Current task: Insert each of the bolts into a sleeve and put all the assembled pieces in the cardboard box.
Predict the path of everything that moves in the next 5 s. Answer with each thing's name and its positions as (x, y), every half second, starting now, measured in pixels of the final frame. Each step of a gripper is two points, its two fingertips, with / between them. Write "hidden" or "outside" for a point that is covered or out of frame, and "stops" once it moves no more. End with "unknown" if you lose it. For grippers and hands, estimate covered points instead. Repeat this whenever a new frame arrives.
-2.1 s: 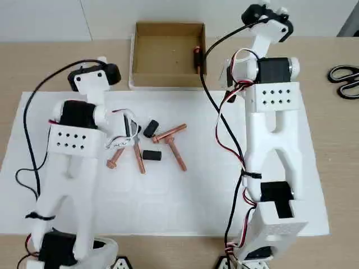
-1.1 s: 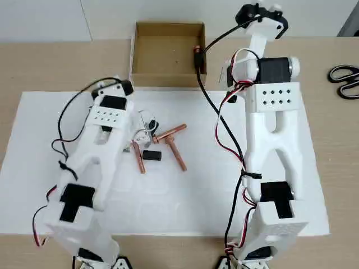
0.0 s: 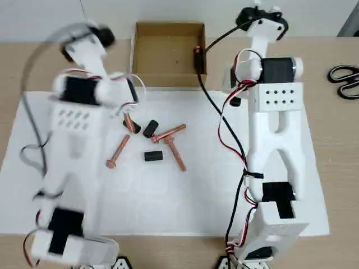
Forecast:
copper bolt: (128, 119) (150, 53) (154, 52) (183, 57) (183, 61) (183, 67) (182, 74) hidden hidden (177, 43) hidden
black sleeve: (236, 100) hidden hidden (192, 106) (190, 105) hidden hidden hidden (192, 57) (179, 49) (176, 38)
left gripper: (130, 114)/(122, 115) (159, 57)/(146, 56) (165, 54)/(149, 54) (194, 58)/(179, 59) (191, 63)/(178, 62) (191, 70)/(178, 69) (190, 77)/(178, 76) (160, 83)/(144, 84) (123, 88)/(103, 91) (120, 141)/(100, 143) (122, 163)/(102, 165)
right gripper: (230, 95)/(241, 98) (242, 69)/(255, 68) (208, 84)/(220, 80) (185, 108)/(197, 100) (183, 104)/(195, 96) (183, 106)/(194, 98) (182, 107)/(194, 99) (184, 88)/(196, 82) (186, 63)/(198, 59) (174, 50)/(186, 47) (170, 38)/(183, 35)

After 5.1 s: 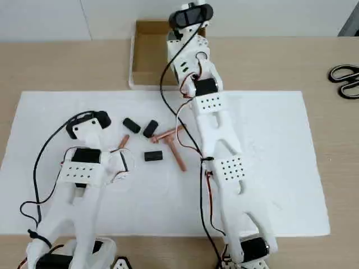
black sleeve: (176, 36) hidden hidden hidden hidden (189, 63) (189, 63) (189, 63) (189, 63) hidden (189, 63)
left gripper: (122, 166)/(103, 167) (130, 171)/(111, 171) (131, 165)/(113, 164) (118, 158)/(102, 157) (106, 163)/(91, 163) (110, 172)/(85, 172) (112, 172)/(74, 174) (104, 173)/(65, 178) (105, 151)/(64, 164) (109, 118)/(67, 149) (176, 123)/(136, 140)
right gripper: (170, 35)/(183, 33) (173, 43)/(198, 39) (171, 49)/(198, 45) (166, 67)/(190, 63) (173, 103)/(195, 98) (175, 150)/(189, 136) (150, 170)/(156, 148) (149, 164)/(152, 148) (137, 142)/(141, 131) (176, 68)/(186, 62) (204, 66)/(217, 63)

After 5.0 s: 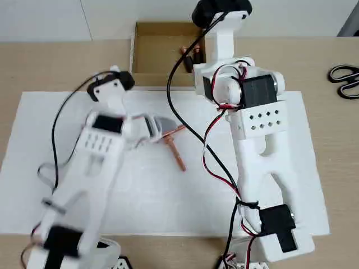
copper bolt: (176, 154) (176, 154) (176, 154) (179, 153) (182, 128) (156, 60) (162, 30) (188, 54) (189, 65) (202, 78) (204, 85)
copper bolt: (169, 133) hidden hidden (169, 133) (164, 132) (160, 131) (160, 131) hidden hidden hidden hidden
copper bolt: hidden (118, 152) hidden (118, 152) (114, 152) (111, 151) hidden hidden hidden hidden hidden
black sleeve: hidden hidden hidden hidden hidden hidden hidden (204, 112) (206, 119) (207, 124) (208, 124)
black sleeve: hidden hidden (132, 126) (131, 125) hidden hidden hidden hidden hidden hidden (125, 126)
left gripper: (176, 123)/(136, 140) (181, 147)/(155, 154) (185, 149)/(164, 154) (186, 149)/(172, 151) (185, 124)/(177, 124) (162, 61)/(151, 60) (171, 37)/(158, 36) (196, 62)/(183, 60) (197, 69)/(184, 69) (211, 83)/(198, 81) (212, 90)/(199, 88)
right gripper: (204, 66)/(217, 63) (204, 66)/(216, 63) (206, 64)/(218, 62) (206, 65)/(218, 61) (231, 67)/(244, 66) (233, 92)/(245, 91) (208, 115)/(220, 111) (200, 112)/(214, 106) (198, 116)/(213, 110) (200, 121)/(213, 114) (201, 122)/(214, 115)

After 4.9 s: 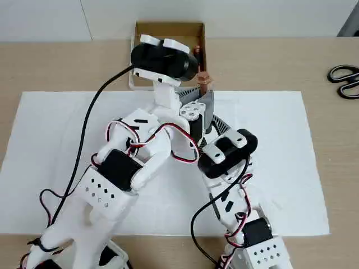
copper bolt: (204, 85) (205, 86) (209, 108) (204, 73) (184, 34) hidden hidden hidden hidden hidden (169, 64)
black sleeve: (208, 124) (209, 124) (209, 123) (204, 81) (185, 41) (173, 40) (170, 50) (168, 58) hidden hidden (170, 69)
left gripper: (212, 90)/(199, 88) (213, 90)/(201, 87) (235, 87)/(186, 73) (173, 117)/(135, 112) (132, 160)/(112, 161) (135, 173)/(116, 172) (134, 170)/(115, 169) (130, 166)/(112, 165) (117, 158)/(99, 158) (99, 156)/(77, 158) (75, 169)/(45, 170)
right gripper: (201, 122)/(214, 115) (202, 122)/(215, 115) (201, 121)/(216, 113) (197, 81)/(211, 75) (178, 43)/(192, 39) (166, 41)/(180, 38) (164, 50)/(177, 47) (162, 59)/(176, 56) (164, 62)/(180, 60) (168, 91)/(183, 83) (174, 152)/(178, 132)

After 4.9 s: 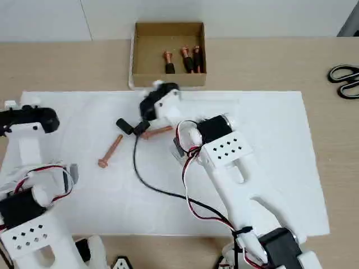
left gripper: (76, 166)/(45, 167) (73, 183)/(44, 184) (54, 189)/(26, 192) (49, 191)/(21, 194) (56, 191)/(27, 194) (63, 191)/(34, 193) (52, 201)/(24, 204) (41, 206)/(13, 212) (61, 164)/(34, 171) (103, 119)/(82, 133) (126, 116)/(108, 128)
right gripper: (177, 153)/(183, 134) (163, 147)/(159, 124) (151, 138)/(149, 120) (144, 137)/(144, 119) (144, 129)/(142, 111) (144, 121)/(140, 102) (140, 125)/(135, 107) (143, 124)/(142, 107) (181, 78)/(195, 70) (197, 81)/(213, 76) (195, 86)/(211, 83)

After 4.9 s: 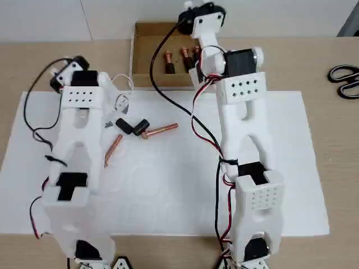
black sleeve: (125, 126) (124, 128) (154, 126) (201, 127) (208, 138) (205, 143) (205, 143) hidden hidden hidden (207, 136)
left gripper: (126, 114)/(107, 127) (128, 124)/(113, 133) (158, 122)/(147, 128) (212, 118)/(197, 120) (211, 101)/(186, 104) (127, 46)/(101, 64) (123, 77)/(99, 96) (124, 86)/(100, 105) (132, 88)/(107, 105) (139, 90)/(114, 106) (145, 91)/(119, 106)
right gripper: (196, 86)/(212, 83) (192, 88)/(208, 85) (205, 87)/(222, 85) (241, 100)/(259, 100) (253, 131)/(273, 132) (198, 130)/(220, 128) (186, 131)/(211, 132) (181, 136)/(208, 140) (188, 135)/(210, 139) (195, 134)/(212, 137) (201, 133)/(213, 136)

